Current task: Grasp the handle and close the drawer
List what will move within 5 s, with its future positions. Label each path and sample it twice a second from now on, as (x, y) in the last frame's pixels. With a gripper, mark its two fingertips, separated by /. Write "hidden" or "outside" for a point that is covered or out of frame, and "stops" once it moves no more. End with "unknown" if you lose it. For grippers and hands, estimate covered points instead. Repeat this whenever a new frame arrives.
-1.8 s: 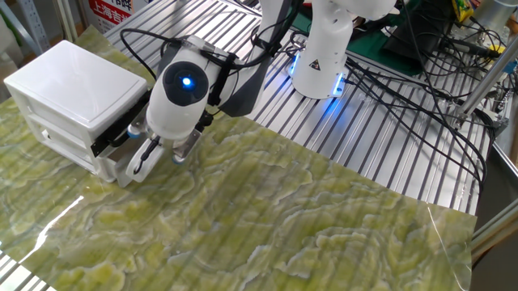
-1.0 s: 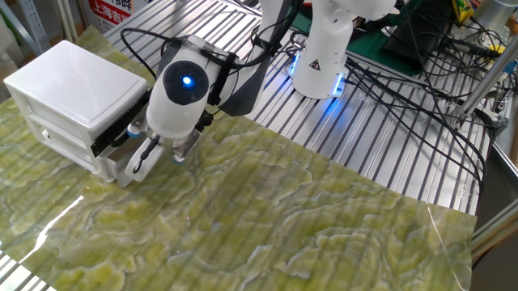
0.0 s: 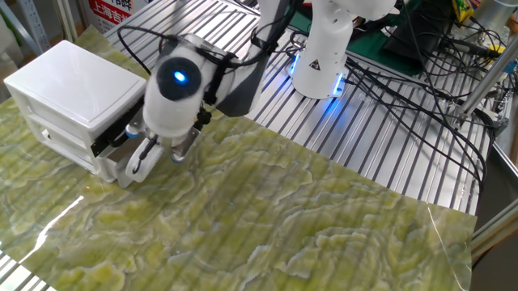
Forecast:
white plastic drawer cabinet: (83, 109) (83, 109) (83, 109) (81, 109) (77, 107) (74, 106) (68, 104) (62, 102) (57, 100) (53, 99) (50, 97)
translucent plastic drawer: (105, 140) (104, 139) (100, 137) (96, 135) (91, 133) (85, 131) (80, 128) (73, 126) (68, 124) (64, 123) (61, 122)
gripper: (158, 154)/(154, 159) (155, 151)/(152, 156) (152, 150)/(148, 155) (149, 149)/(145, 154) (143, 144)/(140, 149) (137, 144)/(134, 149) (136, 143)/(132, 149) (123, 139)/(119, 144) (119, 137)/(115, 142) (114, 135)/(109, 140) (111, 135)/(107, 140)

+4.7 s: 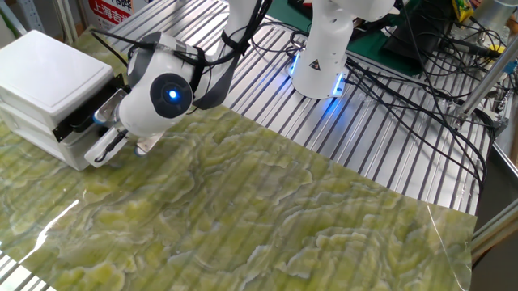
gripper: (113, 135)/(109, 139) (111, 135)/(107, 140) (108, 136)/(104, 141) (109, 137)/(105, 142) (110, 138)/(106, 143) (110, 138)/(106, 143) (110, 138)/(106, 143) (121, 131)/(100, 156) (124, 133)/(102, 159) (136, 137)/(113, 164) (135, 136)/(111, 163)

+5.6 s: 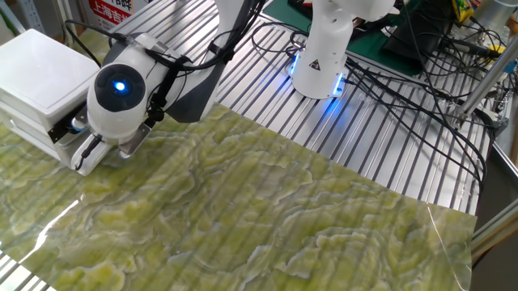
gripper: (128, 133)/(104, 161) (128, 133)/(104, 161) (128, 133)/(104, 161) (110, 145)/(110, 145) (112, 147)/(112, 147) (111, 148)/(111, 148) (111, 148)/(111, 148) (111, 148)/(111, 148) (121, 133)/(100, 161) (120, 130)/(100, 159) (120, 127)/(98, 155)

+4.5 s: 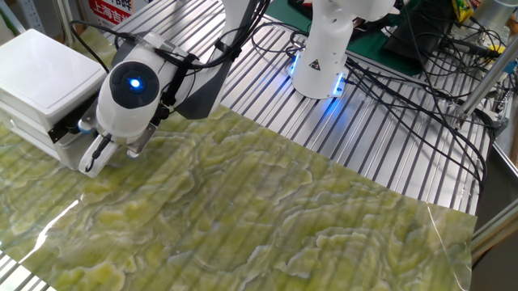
gripper: (121, 132)/(100, 161) (120, 128)/(99, 156) (121, 122)/(95, 147) (120, 125)/(95, 150) (120, 127)/(95, 152) (119, 127)/(94, 152) (117, 129)/(93, 154) (116, 129)/(92, 155) (116, 129)/(92, 155) (116, 129)/(92, 155) (106, 139)/(102, 144)

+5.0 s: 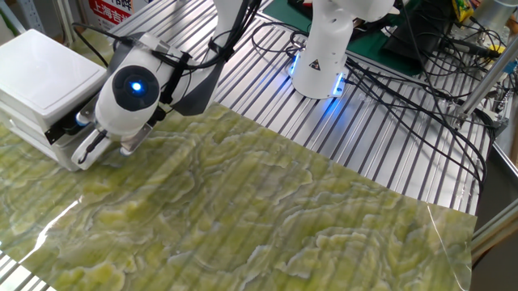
gripper: (107, 138)/(103, 143) (113, 130)/(109, 135) (112, 129)/(109, 134) (111, 127)/(108, 132) (111, 126)/(108, 132) (111, 126)/(108, 132) (111, 126)/(108, 132) (110, 126)/(108, 131) (110, 125)/(107, 131) (110, 126)/(107, 131) (100, 123)/(98, 129)

